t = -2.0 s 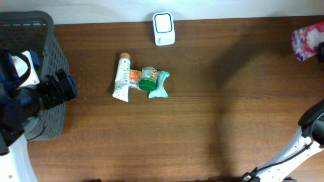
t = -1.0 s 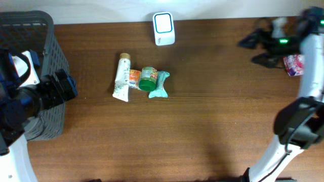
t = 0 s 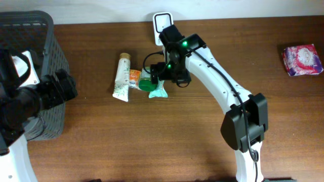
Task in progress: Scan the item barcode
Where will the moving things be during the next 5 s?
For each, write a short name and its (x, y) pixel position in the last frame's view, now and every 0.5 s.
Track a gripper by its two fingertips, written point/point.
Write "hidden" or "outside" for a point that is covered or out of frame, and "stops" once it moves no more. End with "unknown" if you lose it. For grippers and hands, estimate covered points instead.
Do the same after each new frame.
teal wipes pouch: (159, 84) (159, 84) (159, 84) (165, 86) (181, 86) (197, 83) (204, 86) (209, 92) (211, 94) (203, 94) (191, 95)
green-lidded jar: (148, 79) (148, 79) (148, 79) (149, 79) (154, 80) (159, 82) stops
robot's right gripper: (151, 82)/(174, 82) (166, 68)/(181, 69) (159, 86)/(170, 90) (159, 93)/(159, 93) (193, 91)/(193, 91) (184, 84)/(184, 84) (217, 90)/(219, 90) (195, 94)/(201, 93) (215, 79)/(230, 81) (215, 92)/(223, 97) (192, 89)/(195, 91)

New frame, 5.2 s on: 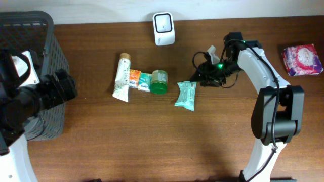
teal wipes pouch: (186, 96) (187, 95) (190, 91) (196, 93) (196, 96) (196, 97) (191, 92) (189, 92) stops
robot's right gripper: (192, 81)/(200, 85) (187, 97)/(194, 103) (197, 88)/(197, 89) (197, 100)/(207, 98) (205, 87)/(220, 95) (199, 102)/(209, 115) (203, 86)/(207, 90) (189, 98)/(195, 99) (185, 105)/(187, 105) (200, 88)/(210, 88) (190, 86)/(203, 89)

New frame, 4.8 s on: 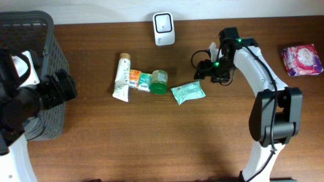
teal wipes pouch: (188, 93) (186, 94) (191, 62) (177, 29) (172, 22) (177, 33) (216, 68) (204, 81) (203, 83) stops
robot's right gripper: (195, 78)/(209, 80) (188, 88)/(196, 90) (196, 68)/(196, 68) (183, 24)/(183, 24) (181, 20)/(181, 20) (182, 24)/(182, 24) (227, 65)/(227, 65) (208, 79)/(214, 78) (192, 80)/(205, 74) (196, 85)/(207, 75) (206, 81)/(209, 79)

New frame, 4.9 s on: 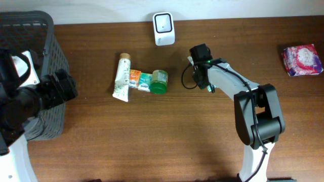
teal wipes pouch: (207, 82) (177, 81) (191, 92) (191, 91) (190, 86) (188, 78) (188, 77) (188, 72) (191, 68) (184, 66) (176, 65)
robot's right gripper: (206, 79)/(210, 77) (173, 82)/(176, 82) (196, 90)/(202, 92) (197, 98)/(209, 100) (191, 88)/(195, 90) (199, 90)/(199, 91) (182, 83)/(187, 89) (191, 77)/(199, 83) (199, 64)/(211, 71) (190, 69)/(190, 69) (184, 56)/(197, 64)

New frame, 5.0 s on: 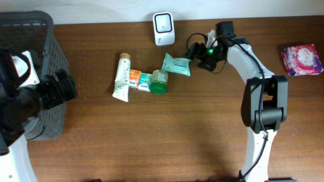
teal wipes pouch: (176, 65) (171, 62) (175, 47) (175, 49) (171, 50) (180, 73) (186, 82) (173, 48) (159, 15) (173, 25) (172, 11)
robot's right gripper: (184, 56)/(197, 64) (179, 65)/(179, 65) (183, 27)/(183, 27) (182, 27)/(193, 31) (173, 44)/(184, 42) (186, 73)/(186, 73) (179, 82)/(193, 70) (184, 78)/(184, 78) (161, 27)/(161, 27) (168, 35)/(168, 35) (165, 22)/(166, 22)

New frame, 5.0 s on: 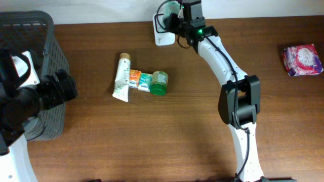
teal wipes pouch: (172, 11) (168, 18) (262, 50) (303, 75) (306, 84) stops
green-lidded jar: (159, 83) (159, 83) (159, 83) (159, 83) (159, 83) (159, 83) (159, 83) (159, 83) (163, 87) (171, 96) (175, 104)
robot's right gripper: (165, 22)/(166, 22) (163, 27)/(164, 27) (263, 46)/(263, 47) (307, 73)/(310, 77) (291, 50)/(305, 67) (181, 62)/(202, 63) (144, 83)/(167, 85) (149, 89)/(166, 91) (156, 91)/(168, 91) (167, 106)/(180, 104) (168, 106)/(183, 103)

